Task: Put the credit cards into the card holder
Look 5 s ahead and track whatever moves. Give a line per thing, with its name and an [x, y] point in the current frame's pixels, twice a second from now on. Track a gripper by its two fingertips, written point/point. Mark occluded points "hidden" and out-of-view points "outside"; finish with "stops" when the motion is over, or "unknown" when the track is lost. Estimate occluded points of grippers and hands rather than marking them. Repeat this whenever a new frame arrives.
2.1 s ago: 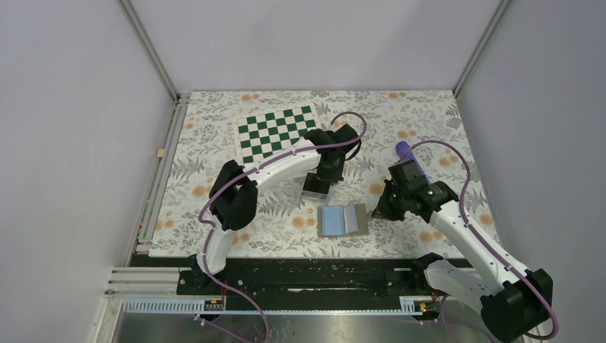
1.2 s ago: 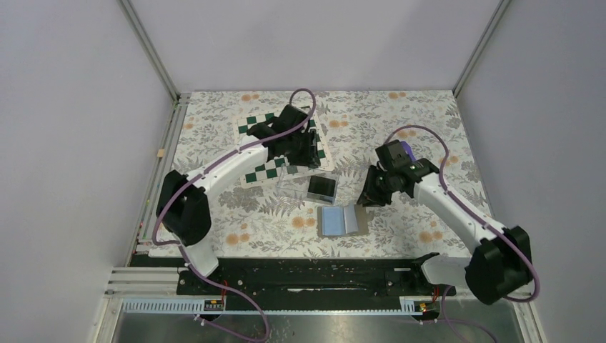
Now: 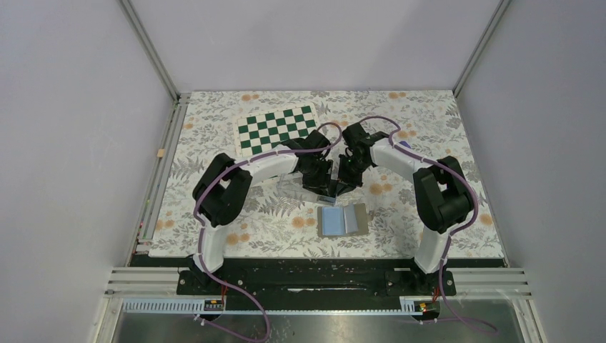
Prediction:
black credit card: [324, 188] [325, 188] [326, 188] [326, 188] [326, 188] [326, 189] [327, 189] [328, 188] [329, 186] [328, 175] [319, 191]
robot's left gripper: [320, 193]/[329, 194] [319, 187]/[327, 188] [318, 190]/[324, 191] [322, 191]/[322, 191] [322, 190]/[322, 191] [325, 185]/[326, 185] [327, 188]/[328, 188] [334, 186]/[336, 186] [332, 191]/[333, 191] [328, 178]/[328, 178] [315, 194]/[315, 194]
robot's right gripper: [335, 193]/[337, 194] [338, 193]/[339, 193] [338, 193]/[339, 193] [338, 193]/[339, 193] [338, 193]/[339, 193] [338, 193]/[338, 193] [339, 195]/[340, 195] [339, 195]/[340, 196] [338, 196]/[339, 196] [335, 182]/[348, 184] [338, 198]/[353, 201]

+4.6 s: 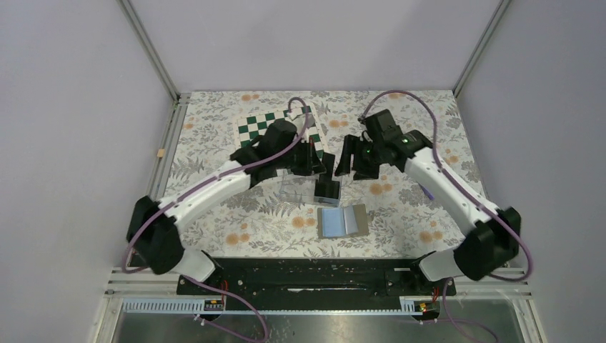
grey card holder with blue sleeves: [343, 221] [343, 221] [343, 221] [343, 221] [343, 221] [343, 221] [343, 221] [344, 223] [344, 227] [345, 234] [345, 239]
black credit card: [328, 167] [315, 201] [317, 200] [318, 202] [321, 205] [339, 212] [348, 212] [353, 209] [352, 212] [353, 220] [353, 226]
robot's left gripper: [325, 170]/[325, 170] [313, 202]/[313, 202] [315, 201]/[315, 201] [316, 204]/[316, 204] [313, 208]/[317, 206] [305, 220]/[314, 214] [309, 226]/[317, 222] [313, 223]/[322, 219] [326, 224]/[327, 223] [323, 233]/[323, 233] [318, 240]/[322, 238]
robot's right gripper: [336, 174]/[353, 178] [336, 203]/[347, 207] [325, 205]/[327, 208] [318, 203]/[319, 205] [320, 206]/[320, 206] [344, 216]/[344, 216] [349, 213]/[349, 213] [355, 211]/[355, 211] [353, 214]/[353, 214] [352, 223]/[352, 223] [353, 228]/[353, 228]

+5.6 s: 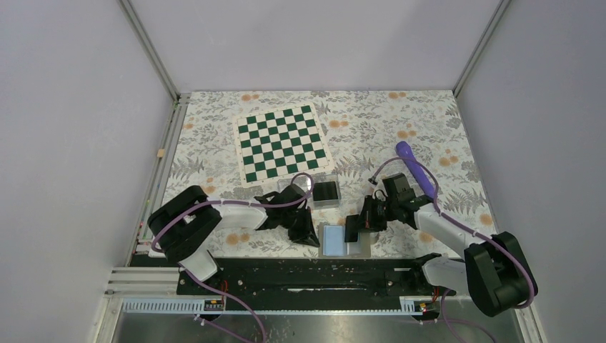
grey card holder with blue sleeves: [345, 241] [346, 241] [348, 241] [348, 241] [349, 242] [351, 242] [353, 242] stops
black credit card: [352, 228] [352, 231] [349, 235] [351, 240] stops
robot's left gripper: [318, 245]/[319, 245] [319, 245]/[320, 245] [321, 246]/[322, 246] [322, 246]/[322, 246] [323, 246]/[323, 246] [324, 246]/[324, 246] [327, 246]/[327, 246] [328, 247]/[328, 247] [319, 241]/[324, 241] [335, 237]/[341, 236] [336, 242]/[342, 240]
robot's right gripper: [352, 230]/[352, 230] [352, 232]/[352, 232] [349, 237]/[349, 237] [351, 242]/[351, 242] [349, 244]/[349, 244] [349, 238]/[356, 242] [350, 241]/[360, 245] [341, 242]/[350, 244] [341, 240]/[358, 242] [351, 244]/[358, 245] [354, 249]/[359, 250]

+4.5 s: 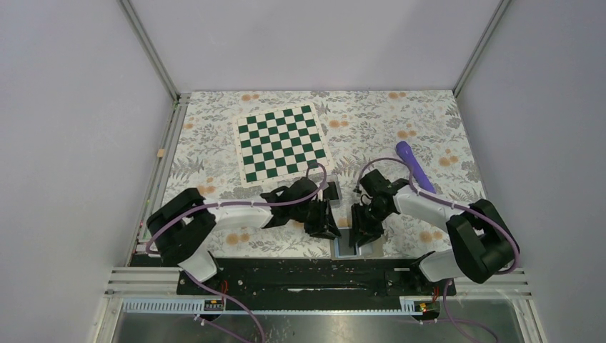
grey card holder with blue sleeves: [357, 243] [357, 243] [356, 243] [355, 243] [352, 242] [334, 236] [327, 235] [329, 238] stops
robot's left gripper: [335, 237]/[341, 236] [336, 242]/[342, 240] [338, 240]/[344, 238] [339, 242]/[343, 241] [343, 239]/[343, 238] [325, 235]/[325, 235] [320, 233]/[321, 233] [333, 236]/[337, 237] [347, 246]/[351, 245] [357, 237]/[362, 235] [330, 192]/[335, 190]
robot's right gripper: [351, 244]/[358, 245] [354, 249]/[359, 250] [356, 250]/[358, 250] [356, 251]/[357, 251] [355, 249]/[356, 249] [353, 245]/[356, 245] [350, 242]/[352, 242] [351, 229]/[353, 230] [354, 228]/[356, 229] [355, 221]/[358, 222] [345, 193]/[350, 194]

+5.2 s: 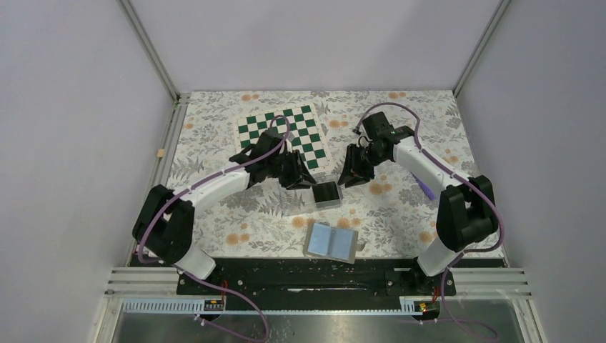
black credit card: [326, 191] [326, 191] [326, 191] [325, 192] [324, 192] [312, 193] stops
robot's left gripper: [311, 186]/[316, 184] [309, 193]/[314, 191] [309, 195]/[314, 193] [315, 195]/[320, 193] [317, 195]/[321, 194] [312, 197]/[317, 195] [311, 196]/[316, 195] [316, 193]/[321, 192] stops
robot's right gripper: [339, 183]/[345, 185] [333, 183]/[333, 183] [334, 192]/[334, 192] [334, 196]/[334, 196] [333, 196]/[333, 196] [333, 196]/[333, 196] [332, 197]/[332, 197] [332, 198]/[332, 198] stops

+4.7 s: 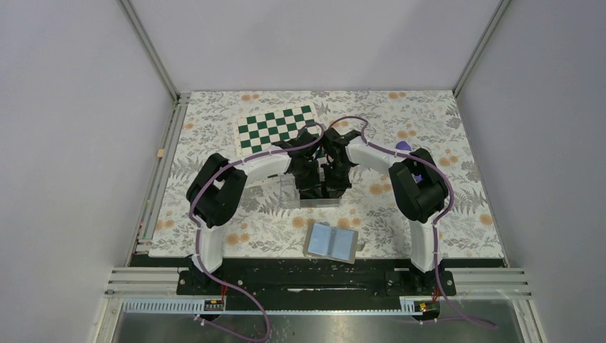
clear plastic card box: [312, 192] [312, 192] [313, 193] [320, 194] [326, 195] stops
black credit card: [312, 191] [312, 191] [313, 192] [318, 192] [322, 192] stops
black credit card: [327, 191] [327, 191] [327, 192] [332, 194] [336, 196] [339, 197] [340, 198] [334, 176] [325, 169] [322, 174] [322, 174]
robot's left gripper: [316, 197]/[321, 196] [316, 196]/[321, 195] [319, 196]/[323, 195] [324, 195]/[327, 194] [334, 196]/[335, 196] [337, 200]/[338, 200] [346, 204]/[347, 204] [339, 193]/[339, 193] [319, 172]/[320, 172] [319, 183]/[319, 182] [318, 183]/[319, 183]
robot's right gripper: [331, 202]/[331, 202] [331, 202]/[331, 202] [332, 204]/[332, 204] [335, 206]/[335, 206] [336, 208]/[336, 208] [338, 205]/[338, 205] [350, 187]/[350, 187] [357, 183]/[361, 183] [337, 178]/[348, 182] [329, 172]/[330, 175] [325, 175]/[325, 175]

